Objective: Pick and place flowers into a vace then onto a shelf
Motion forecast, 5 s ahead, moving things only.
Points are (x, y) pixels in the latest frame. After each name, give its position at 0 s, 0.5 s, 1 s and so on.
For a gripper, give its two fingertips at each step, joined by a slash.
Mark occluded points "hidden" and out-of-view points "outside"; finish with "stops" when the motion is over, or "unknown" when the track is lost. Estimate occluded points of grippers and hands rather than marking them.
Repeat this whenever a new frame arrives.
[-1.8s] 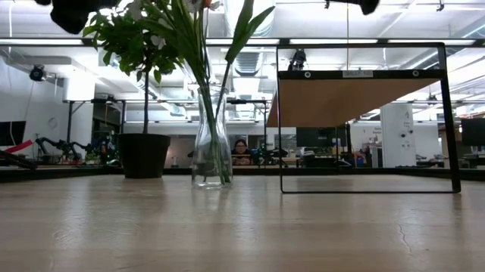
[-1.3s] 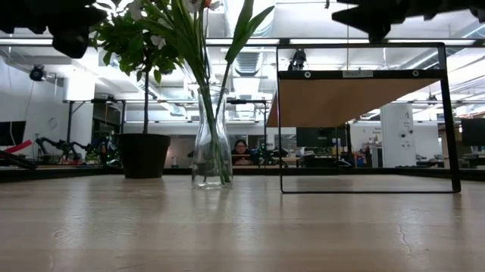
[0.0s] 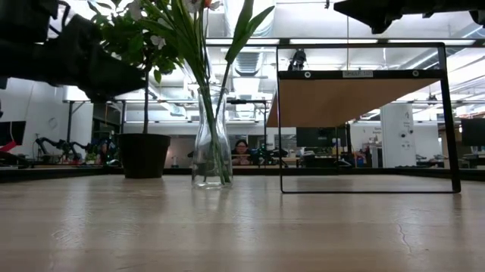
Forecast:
smooth glass vase with leafy flowers: (211, 113) (211, 113) (211, 113) (211, 113) (213, 113) (213, 113) (214, 111) (218, 96) (229, 68) (255, 62) (280, 56)
robot's left gripper: (146, 85)/(144, 78) (153, 82)/(155, 76) (158, 99)/(156, 93) (194, 109)/(190, 103) (210, 103)/(208, 98) (217, 107)/(216, 102) (217, 104)/(217, 100) (219, 81)/(219, 73) (228, 52)/(231, 44) (243, 7)/outside (272, 30)/(280, 24)
robot's right gripper: outside/(334, 5) (335, 2)/(333, 13) (334, 5)/(333, 16) (335, 4)/(333, 15) (335, 6)/(333, 17) (335, 6)/(333, 16) (335, 6)/(333, 17) (335, 6)/(333, 17) (335, 7)/(333, 17) (335, 6)/(333, 17) (339, 2)/(337, 13)

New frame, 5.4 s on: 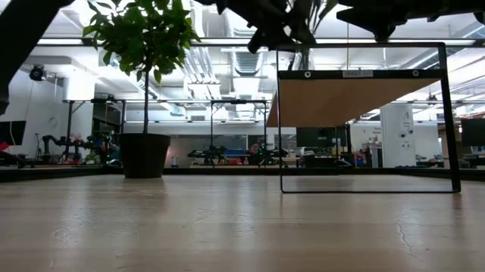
robot's left gripper: (290, 42)/(300, 37) (287, 58)/(297, 52) (285, 63)/(297, 57) (286, 55)/(298, 47) (247, 43)/(256, 33) (188, 19)/(183, 7) (147, 41)/(141, 35) (141, 43)/(135, 38) (142, 45)/(136, 40) (142, 47)/(136, 42) (143, 49)/(137, 44)
robot's right gripper: (339, 2)/(337, 14) (343, 0)/(341, 13) (343, 1)/(341, 13) (345, 5)/(342, 16) (350, 6)/(346, 18) (357, 3)/(353, 16) outside/(362, 4) outside outside outside outside

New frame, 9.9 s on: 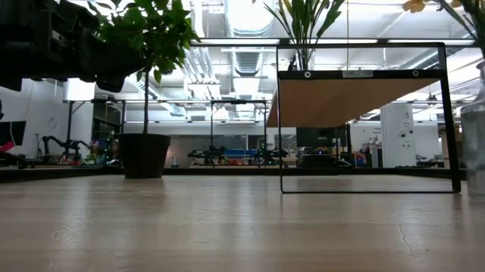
ribbed glass vase with yellow flowers: (478, 115) (474, 113) (473, 113) (471, 112) (470, 112) (467, 112) (466, 112) (467, 112) (469, 111) (472, 99) (462, 50)
robot's right gripper: outside outside outside outside outside (462, 110)/(483, 102) (430, 112)/(456, 106) (433, 112)/(452, 109) (438, 104)/(445, 103) (443, 95)/(450, 96) (433, 4)/(436, 13)

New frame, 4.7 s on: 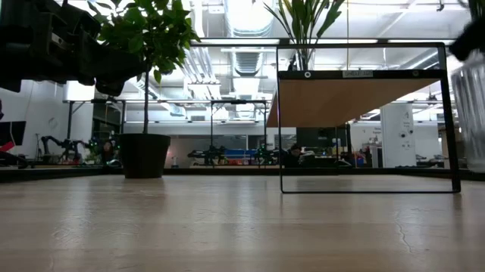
ribbed glass vase with yellow flowers: (474, 91) (455, 23) (399, 14) (352, 11) (343, 27) (345, 38) stops
robot's right gripper: (447, 63)/(452, 67) outside outside outside (327, 4)/(336, 7) (329, 25)/(339, 27) (323, 19)/(341, 25) outside/(351, 4) (360, 4)/(371, 8) outside/(432, 6) outside

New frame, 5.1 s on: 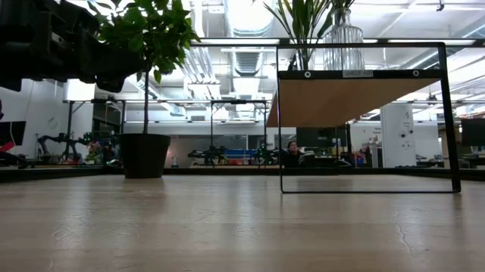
robot's left gripper: (143, 58)/(137, 53) (143, 59)/(137, 54) (143, 60)/(137, 54) (143, 60)/(137, 54) (143, 62)/(137, 56) (140, 70)/(134, 65) (129, 72)/(123, 67) (120, 70)/(112, 65) (119, 74)/(112, 69) stops
robot's right gripper: outside outside outside (394, 4)/(394, 4) (368, 44)/(368, 44) (375, 49)/(375, 49) (377, 58)/(377, 58) (376, 71)/(376, 71) stops

